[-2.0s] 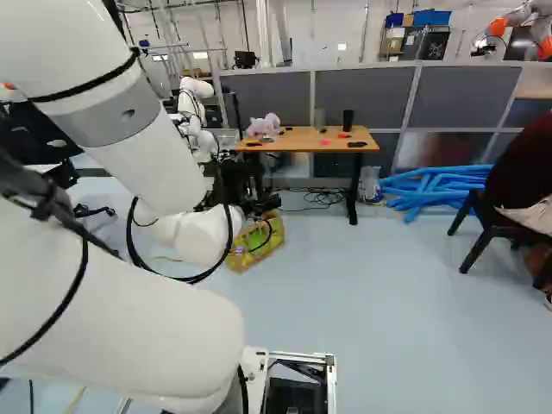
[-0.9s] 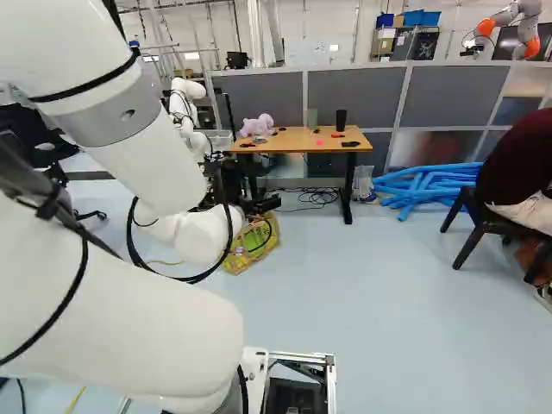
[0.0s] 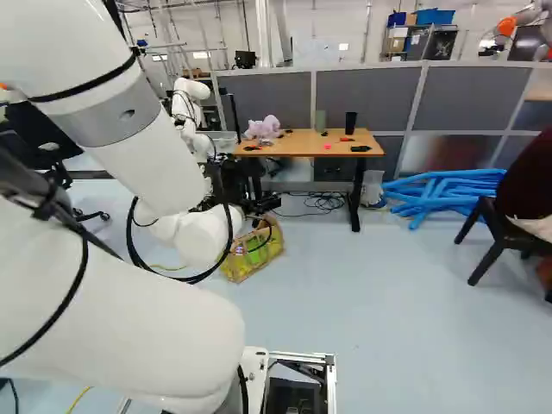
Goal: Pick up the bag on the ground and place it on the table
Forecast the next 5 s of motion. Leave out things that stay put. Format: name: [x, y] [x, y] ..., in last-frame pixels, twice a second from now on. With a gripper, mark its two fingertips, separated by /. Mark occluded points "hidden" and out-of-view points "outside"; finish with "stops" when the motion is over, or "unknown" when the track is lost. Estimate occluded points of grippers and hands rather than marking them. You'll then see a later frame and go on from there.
yellow-green burlap tote bag: [252, 250] [264, 255] [262, 262] [259, 275] [258, 287] [261, 298] [265, 307] [268, 313] stops
black robot gripper: [217, 241]/[250, 239] [217, 241]/[250, 239] [217, 241]/[250, 239] [217, 241]/[250, 239] [217, 241]/[250, 239] [218, 241]/[251, 238] [220, 240]/[253, 237] [223, 239]/[257, 236] [228, 238]/[264, 235] [234, 237]/[270, 234] [238, 238]/[275, 235]

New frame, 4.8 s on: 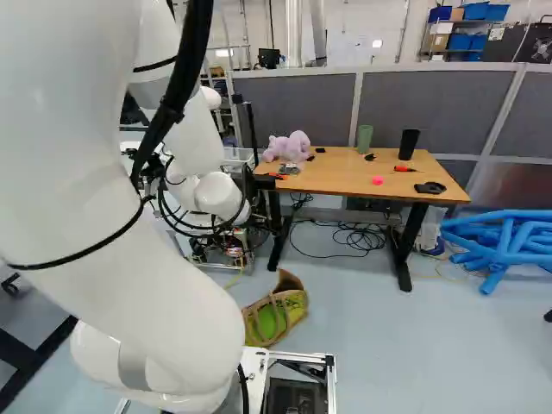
black robot gripper: [237, 236]/[274, 233] [239, 241]/[276, 238] [240, 246]/[277, 244] [241, 252]/[276, 250] [241, 260]/[275, 258] [241, 268]/[275, 265] [241, 275]/[274, 272] [241, 282]/[273, 279] [241, 287]/[273, 285] [243, 292]/[274, 290] [245, 297]/[275, 294]

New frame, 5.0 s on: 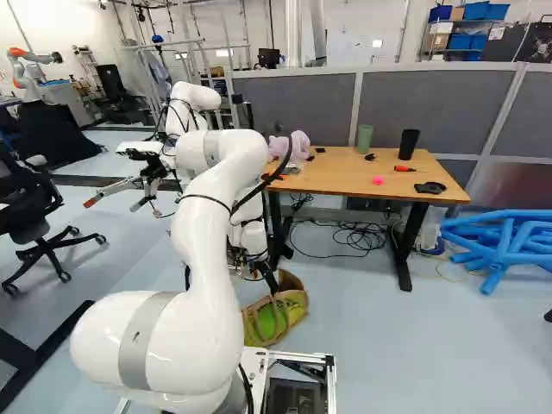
yellow-green burlap tote bag: [268, 313] [268, 313] [268, 313] [268, 313] [268, 313] [268, 313] [268, 312] [268, 310] [267, 308] [265, 304] [264, 299]
black robot gripper: [245, 297]/[275, 294] [247, 301]/[276, 298] [249, 305]/[277, 302] [251, 309]/[278, 306] [258, 310]/[275, 308] [266, 307]/[270, 306] [266, 303]/[270, 302] [265, 299]/[269, 298] [264, 295]/[268, 294] [263, 290]/[267, 289] [263, 285]/[266, 284]

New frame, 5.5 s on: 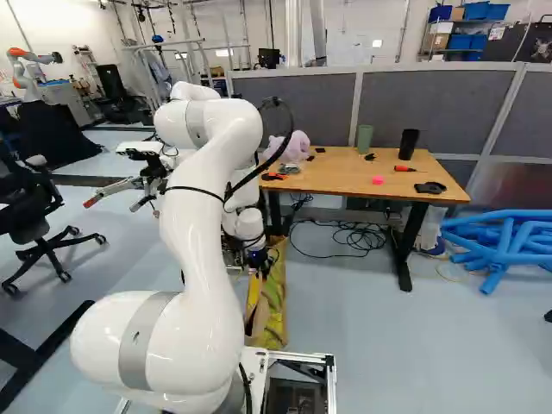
yellow-green burlap tote bag: [263, 295] [263, 291] [262, 286] [261, 281] [260, 275] [258, 270] [257, 263] [255, 257] [254, 251] [253, 244] [252, 238]
black robot gripper: [262, 280]/[266, 279] [262, 275]/[265, 275] [261, 270]/[264, 269] [260, 265]/[263, 264] [258, 259]/[262, 258] [257, 253]/[260, 252] [256, 247]/[259, 246] [255, 240]/[258, 239] [255, 233]/[258, 232] [254, 226]/[257, 225] [254, 220]/[257, 219]

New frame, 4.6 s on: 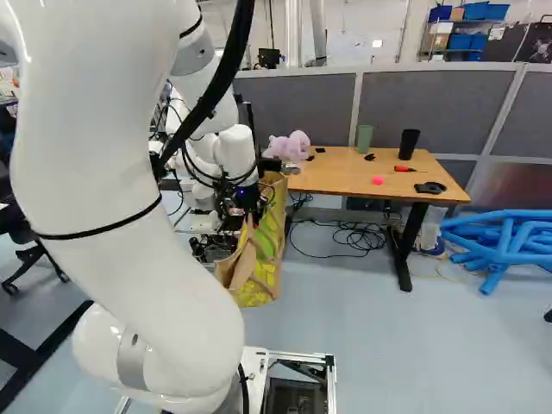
yellow-green burlap tote bag: [253, 243] [252, 236] [252, 229] [250, 221] [248, 213] [247, 205] [245, 197] [242, 188] [239, 179] [235, 172] [232, 164]
black robot gripper: [254, 225]/[257, 224] [254, 219]/[257, 218] [253, 212]/[256, 211] [251, 204]/[255, 203] [250, 196]/[254, 195] [250, 188]/[253, 187] [248, 179]/[252, 179] [248, 170]/[251, 169] [246, 160]/[249, 159] [244, 149]/[248, 148] [242, 139]/[246, 138]

